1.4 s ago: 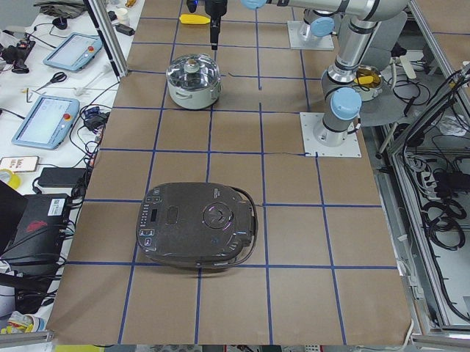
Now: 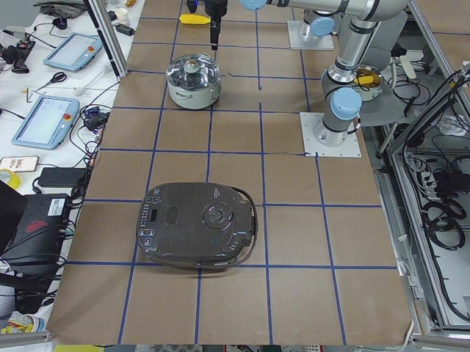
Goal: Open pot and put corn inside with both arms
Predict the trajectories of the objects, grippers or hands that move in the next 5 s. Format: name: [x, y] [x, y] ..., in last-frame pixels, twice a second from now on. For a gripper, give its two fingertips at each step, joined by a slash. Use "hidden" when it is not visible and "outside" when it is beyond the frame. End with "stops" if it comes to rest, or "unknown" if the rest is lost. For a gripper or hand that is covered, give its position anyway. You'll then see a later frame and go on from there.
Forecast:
robot's left gripper: [215, 51]/[216, 36] [208, 48]/[208, 33] [205, 49]/[206, 34] [194, 57]/[194, 43] [189, 65]/[190, 52] [188, 70]/[188, 57] [189, 72]/[189, 61] stops

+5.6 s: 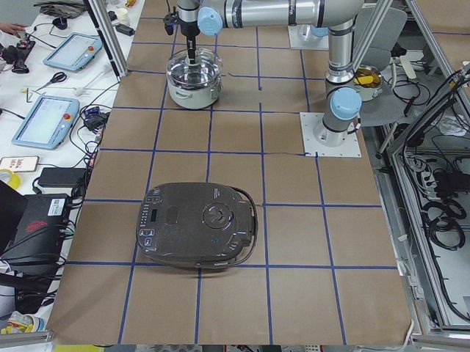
glass pot lid: [194, 67] [194, 94] [194, 121] [190, 130] [185, 138] [183, 145] [191, 145] [197, 146] [202, 147] [206, 149] [207, 150]
robot's left gripper: [193, 65]/[192, 57] [192, 83]/[192, 75] [191, 121]/[193, 112] [181, 137]/[183, 128] [174, 133]/[177, 125] [181, 146]/[183, 138] [190, 146]/[191, 137] [194, 145]/[195, 136] [200, 145]/[201, 136] [206, 147]/[206, 137] [204, 139]/[205, 122]

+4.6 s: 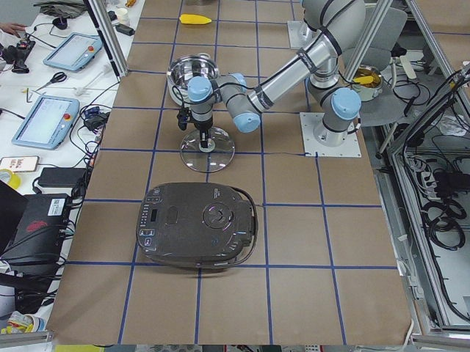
robot's left gripper: [206, 146]/[206, 136] [206, 131]/[206, 114] [219, 72]/[217, 56] [225, 40]/[226, 25] [217, 40]/[217, 25] [214, 47]/[214, 31] [218, 51]/[217, 36] stops
robot's right gripper: outside outside outside outside outside outside [203, 9]/outside [197, 20]/[198, 10] [194, 25]/[196, 16] [196, 28]/[197, 19] [197, 26]/[198, 21]

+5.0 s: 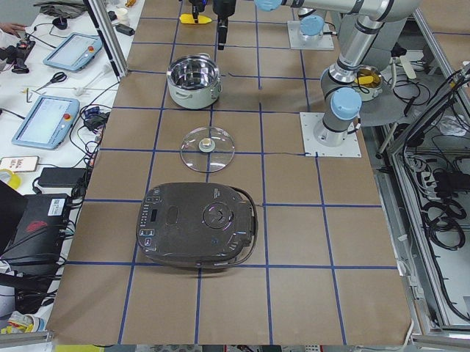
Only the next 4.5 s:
yellow corn cob: [195, 19] [189, 18] [183, 17] [186, 30] [190, 45] [194, 59] [198, 73] [196, 80] [193, 84] [193, 84]
robot's right gripper: [197, 26]/[198, 21] [194, 21]/[194, 17] [186, 24]/[186, 19] [189, 37]/[190, 32] [196, 66]/[197, 62] [200, 76]/[200, 72] [202, 79]/[203, 74] [198, 69]/[200, 58] [192, 37]/[194, 27] outside

